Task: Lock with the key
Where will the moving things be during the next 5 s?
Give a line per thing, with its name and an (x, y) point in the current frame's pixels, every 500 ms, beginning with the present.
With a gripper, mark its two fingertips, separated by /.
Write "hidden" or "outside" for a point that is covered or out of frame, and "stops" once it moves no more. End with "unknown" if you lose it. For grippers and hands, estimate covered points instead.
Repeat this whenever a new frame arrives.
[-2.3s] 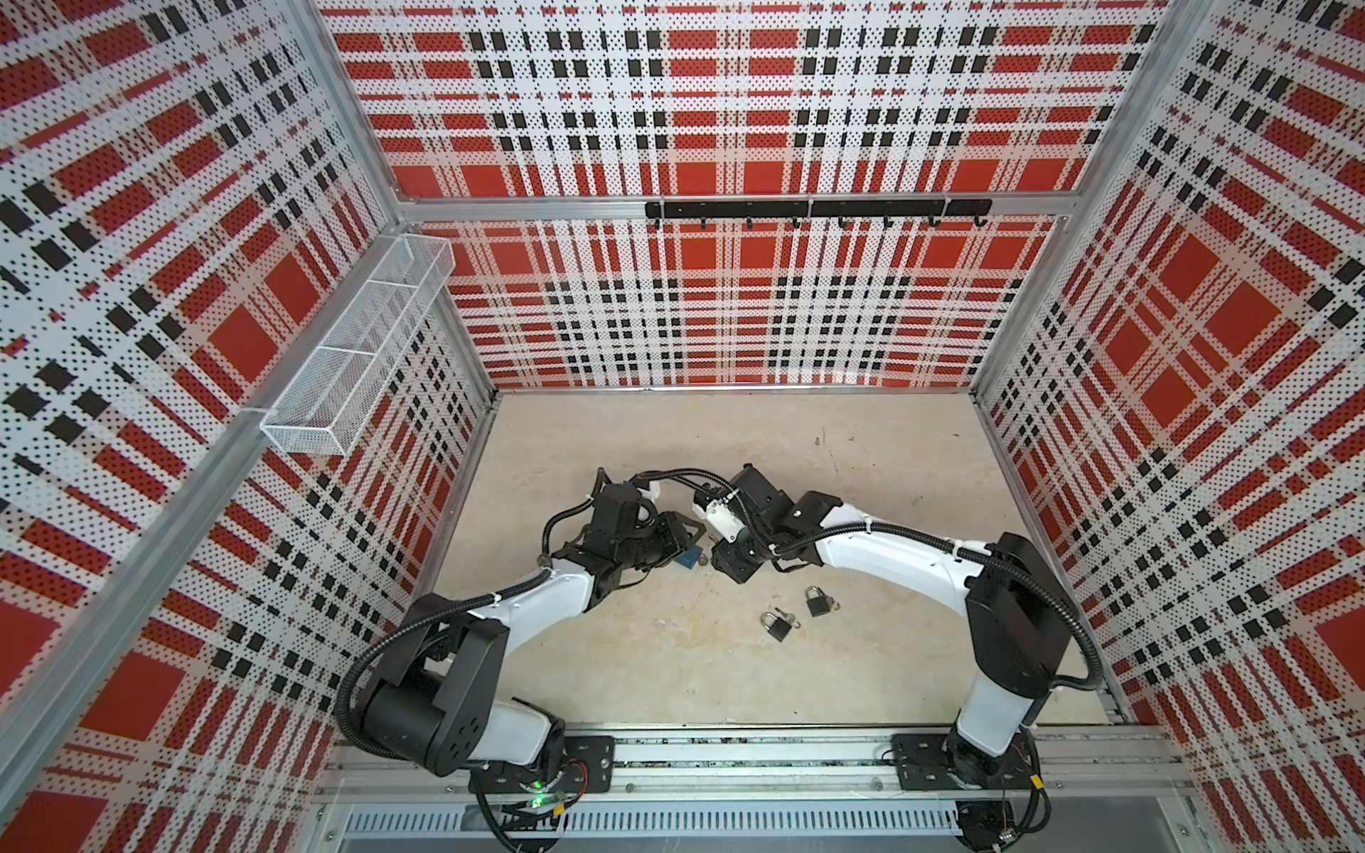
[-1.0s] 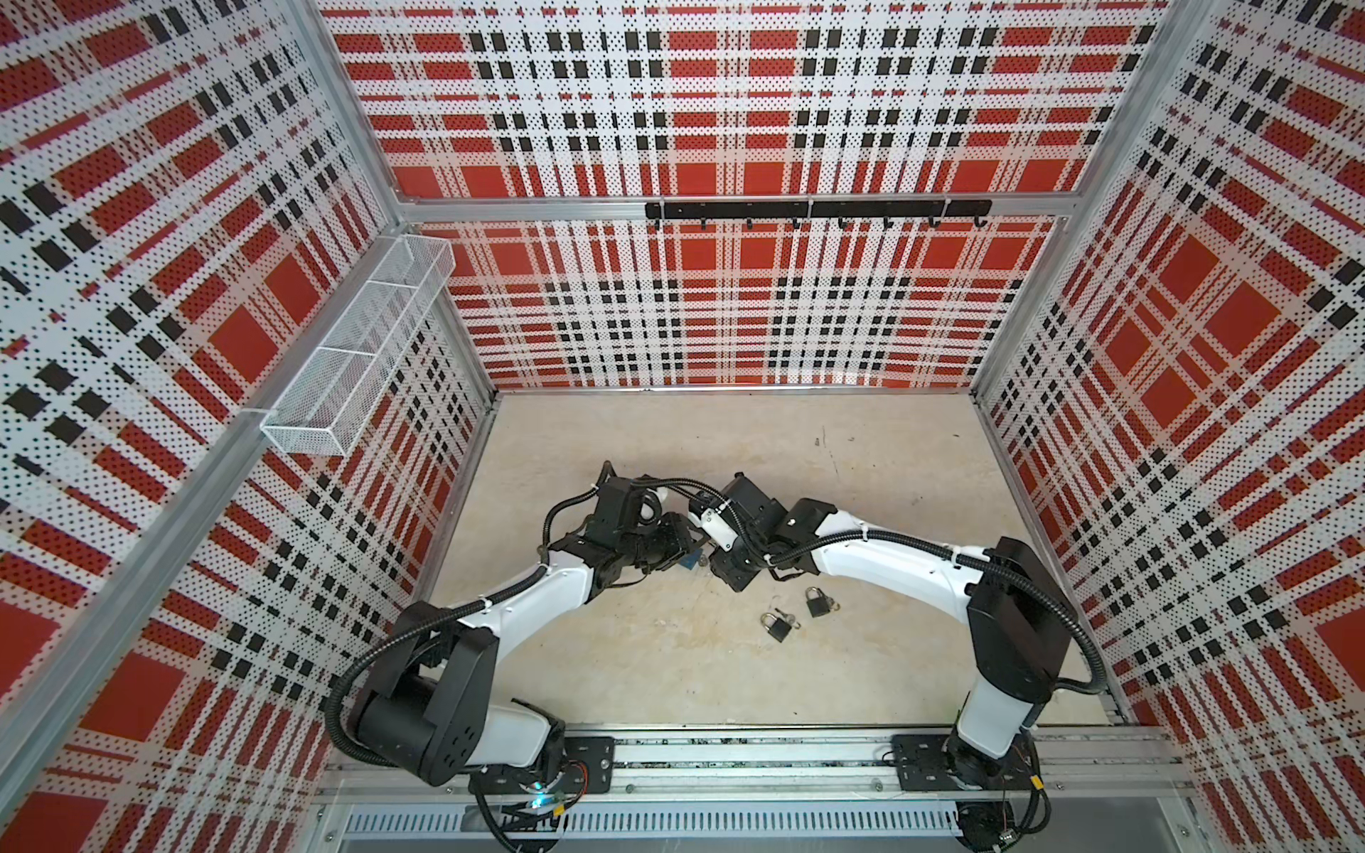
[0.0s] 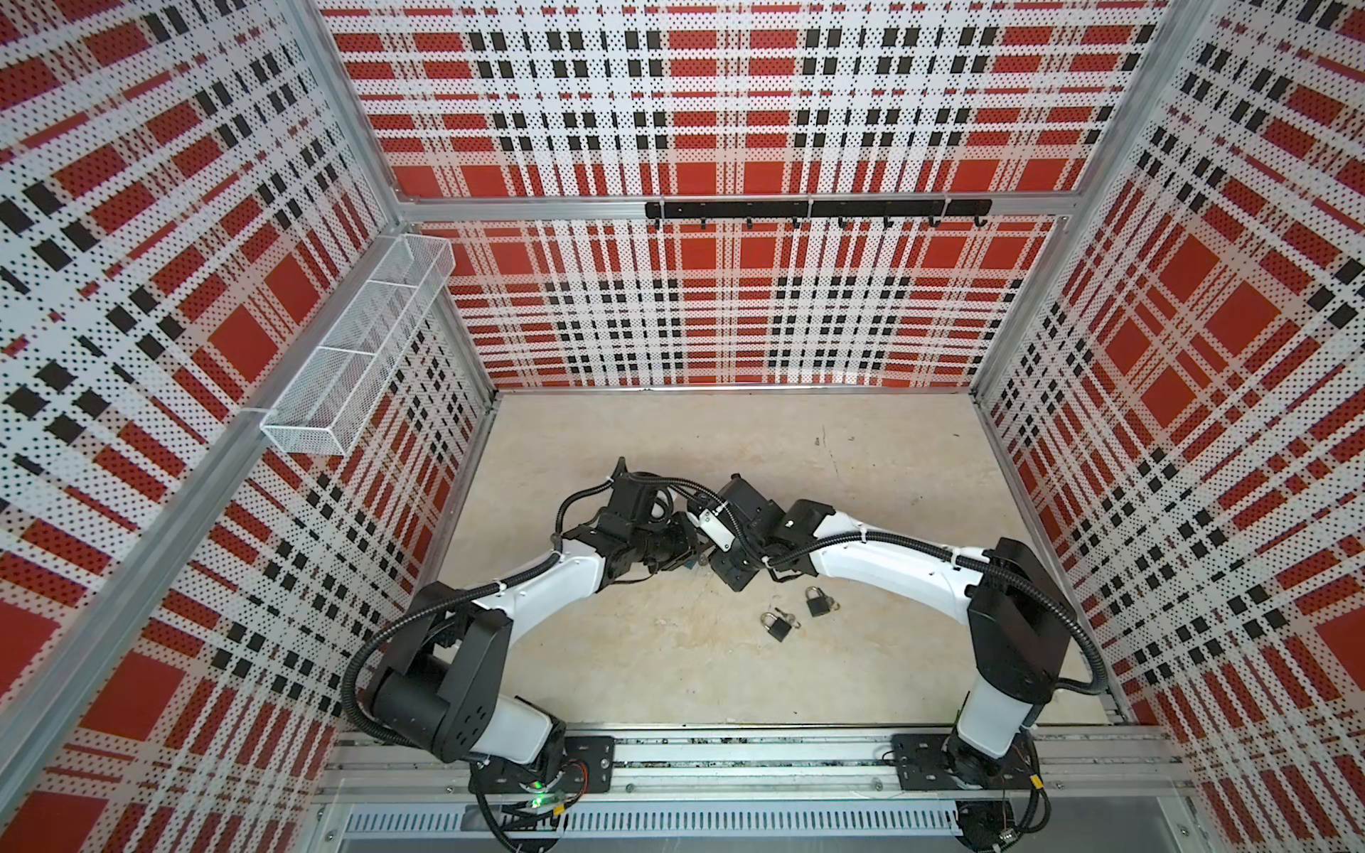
blue padlock: hidden hidden hidden hidden hidden hidden hidden (706, 552) (710, 544) (718, 530) (722, 523)
robot's left gripper: (706, 547)/(716, 541) (700, 540)/(709, 533) (695, 543)/(703, 535) (697, 540)/(704, 533) (702, 543)/(707, 537) (709, 540)/(712, 537) (711, 538)/(712, 537) (707, 536)/(708, 535) (700, 524)/(701, 522) (709, 509)/(710, 507) (711, 507)/(712, 505)
robot's right gripper: (715, 569)/(728, 555) (713, 570)/(725, 556) (710, 571)/(722, 557) (708, 571)/(721, 557) (708, 570)/(721, 557) (708, 570)/(721, 556) (709, 569)/(722, 556) (701, 561)/(721, 543) (730, 553)/(747, 542) (718, 541)/(730, 529) (714, 536)/(723, 526)

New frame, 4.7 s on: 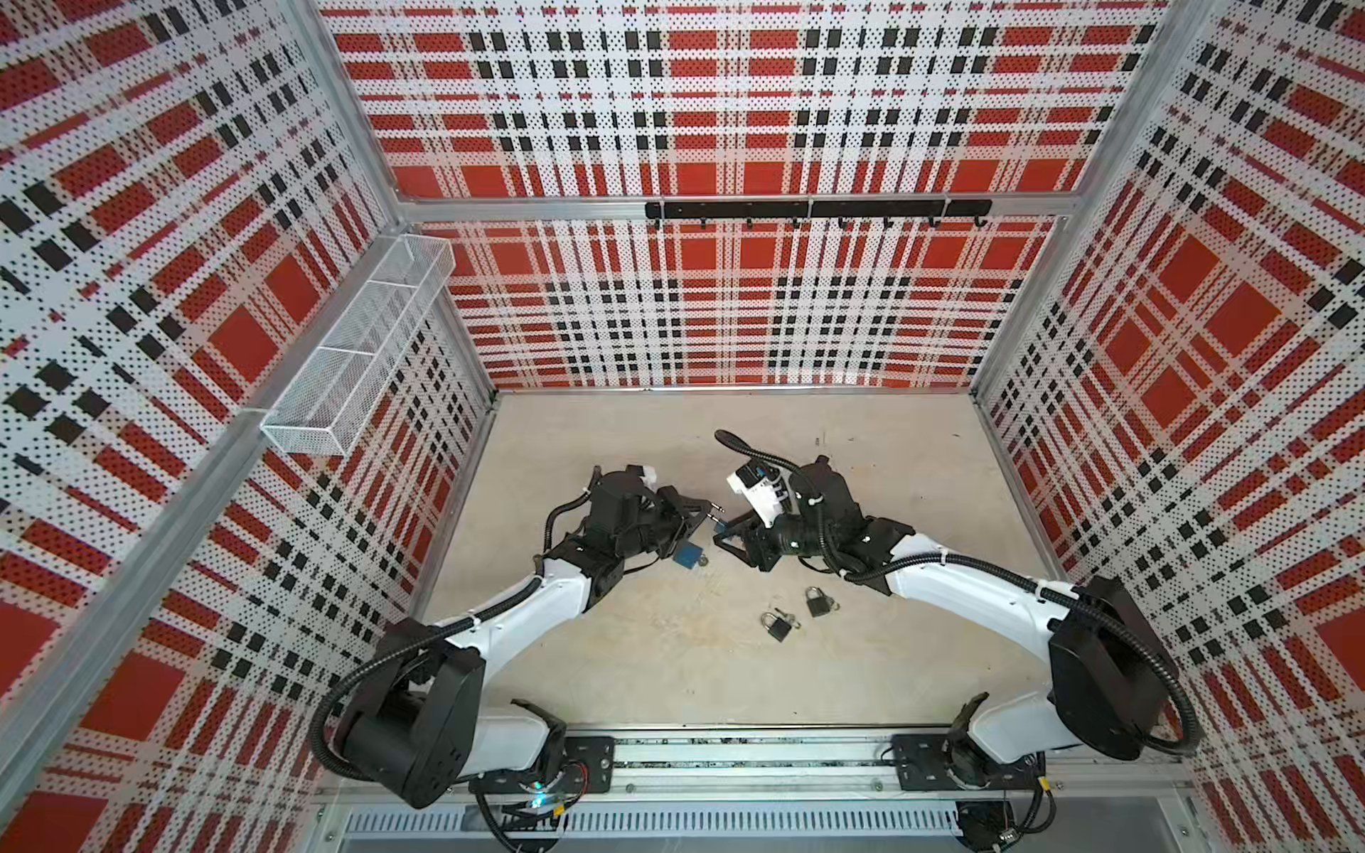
robot's left gripper: (710, 508)/(711, 506) (710, 506)/(711, 504) (709, 506)/(710, 504) (710, 504)/(710, 502) (711, 504)/(712, 502) (713, 503)/(713, 501) (716, 500)/(716, 498) (710, 502)/(715, 491) (698, 465)/(704, 459) (716, 476)/(721, 474) (711, 500)/(716, 498)

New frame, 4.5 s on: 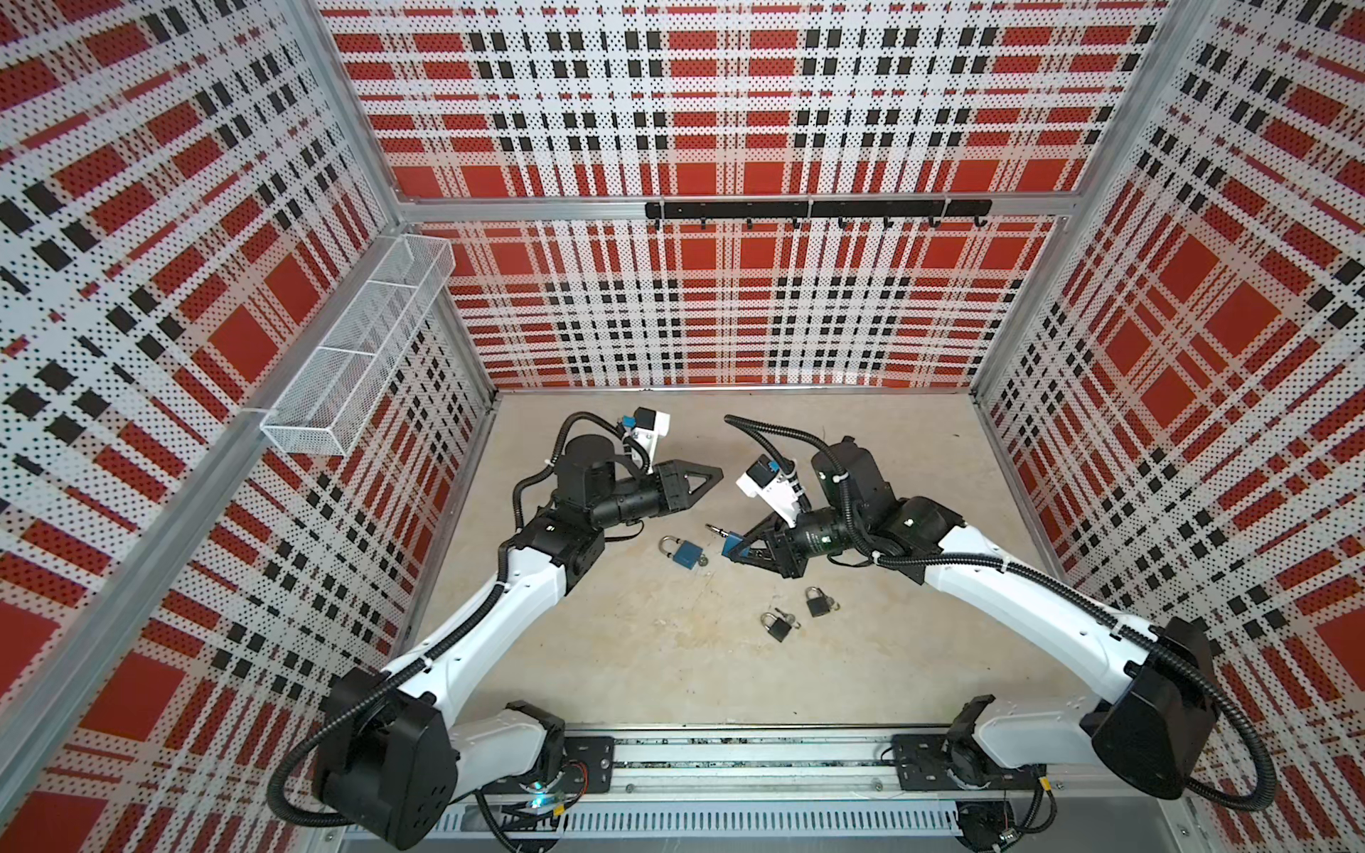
blue padlock: (729, 542) (728, 535) (727, 528) (727, 520) (727, 513) stops
robot's left gripper: (716, 476)/(721, 474) (711, 500)/(716, 498) (708, 501)/(712, 500) (708, 505)/(711, 504) (709, 502)/(710, 502) (709, 500)/(710, 500) (710, 499)/(711, 499) stops
robot's right gripper: (732, 555)/(734, 551) (729, 546)/(732, 543) (728, 538)/(730, 535) (729, 528)/(731, 526) stops

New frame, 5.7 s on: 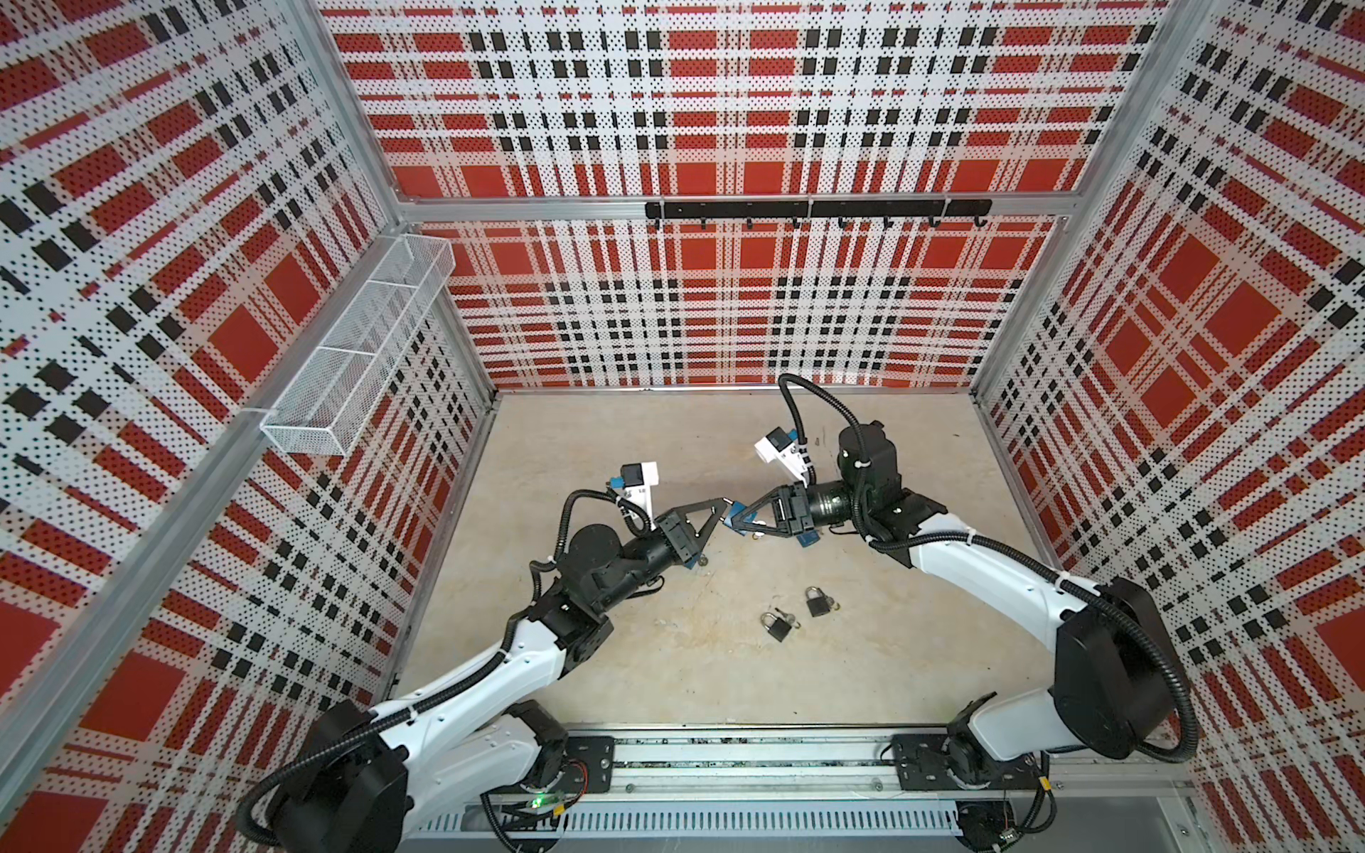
blue padlock: (738, 514) (738, 514) (729, 510) (720, 507) (716, 503) (714, 499) (685, 473) (732, 537) (765, 569) stops
robot's left gripper: (727, 509)/(728, 509) (723, 505)/(724, 505) (712, 500)/(712, 500) (701, 493)/(702, 492) (699, 489)/(700, 488) (698, 485)/(699, 484) (670, 463)/(671, 462) (722, 523)/(724, 522) (768, 558)/(770, 558) (768, 555)/(770, 554) (758, 547)/(764, 546)
robot's right gripper: (731, 522)/(731, 523) (729, 523)/(731, 523) (732, 521)/(736, 519) (733, 518)/(736, 516) (731, 517)/(733, 516) (731, 516)/(731, 516) (736, 531)/(736, 531) (787, 530)/(788, 530) (818, 555)/(818, 555) (814, 564)/(814, 564) (803, 563)/(803, 563)

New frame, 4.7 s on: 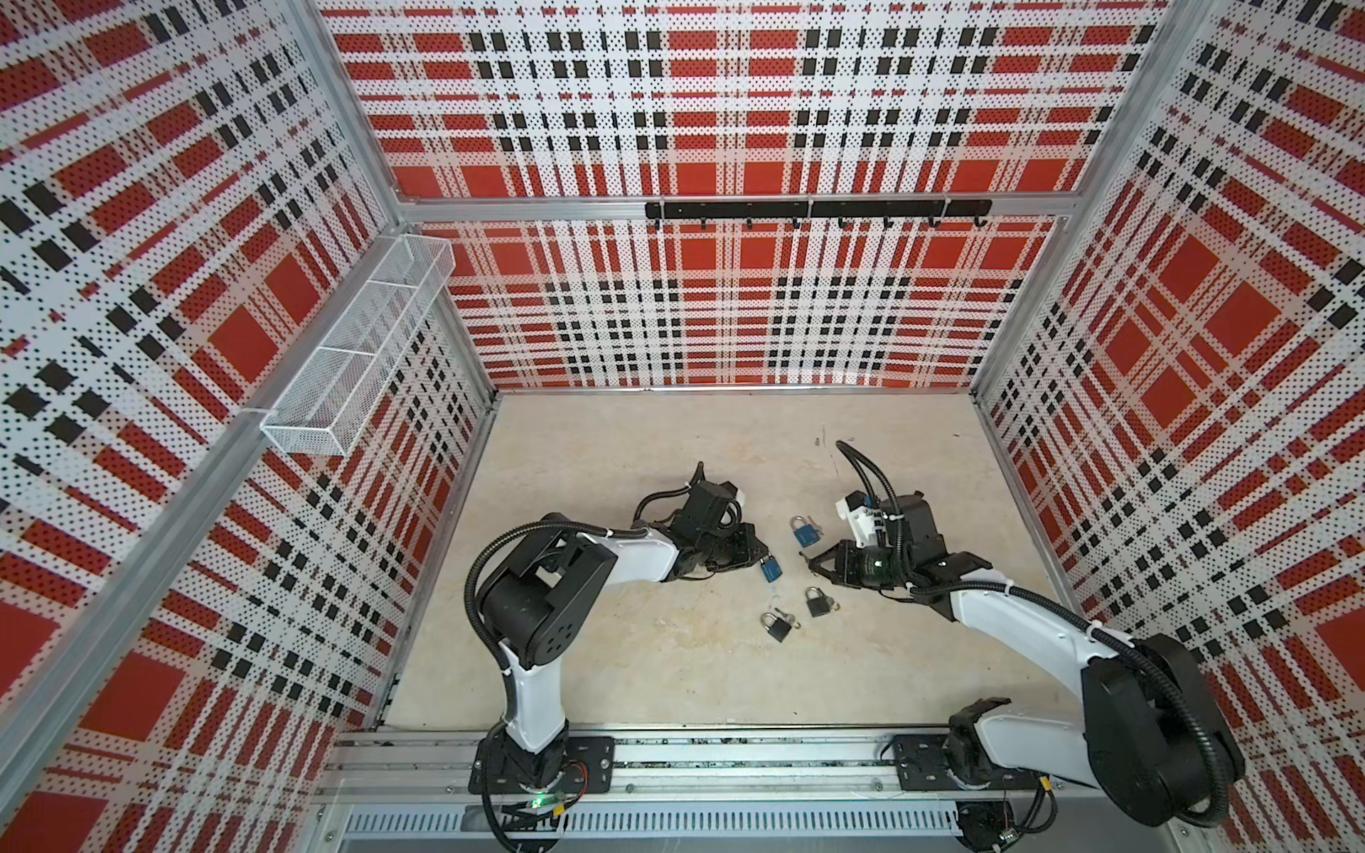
robot's left gripper: (763, 551)/(765, 550) (749, 546)/(758, 543) (728, 515)/(737, 512) (696, 508)/(706, 504) (683, 511)/(692, 507) (621, 530)/(631, 524) (584, 563)/(594, 554) stops
robot's right gripper: (811, 565)/(811, 565) (798, 557)/(798, 557) (784, 554)/(784, 554) (782, 560)/(783, 560) (780, 558)/(788, 559) (732, 530)/(747, 525) (689, 553)/(707, 538) (679, 562)/(697, 541) stops

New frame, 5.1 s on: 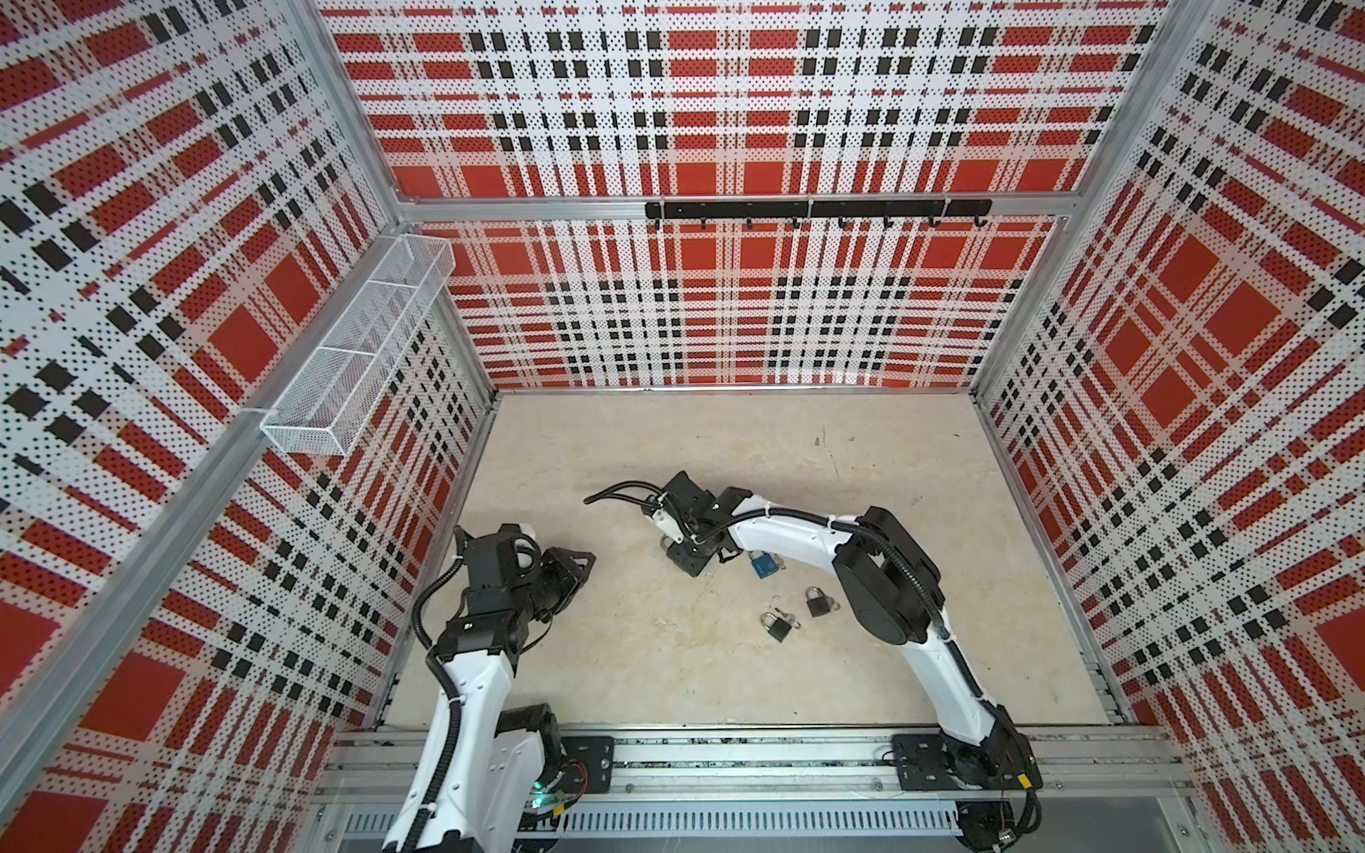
robot's left gripper: (585, 568)/(593, 557) (611, 570)/(620, 561) (623, 552)/(631, 543) (649, 537)/(657, 530) (663, 541)/(670, 534) (668, 548)/(675, 541) (669, 544)/(677, 537) (673, 535)/(680, 529) (674, 531)/(680, 525) (676, 527)/(681, 521) (659, 525)/(665, 519)

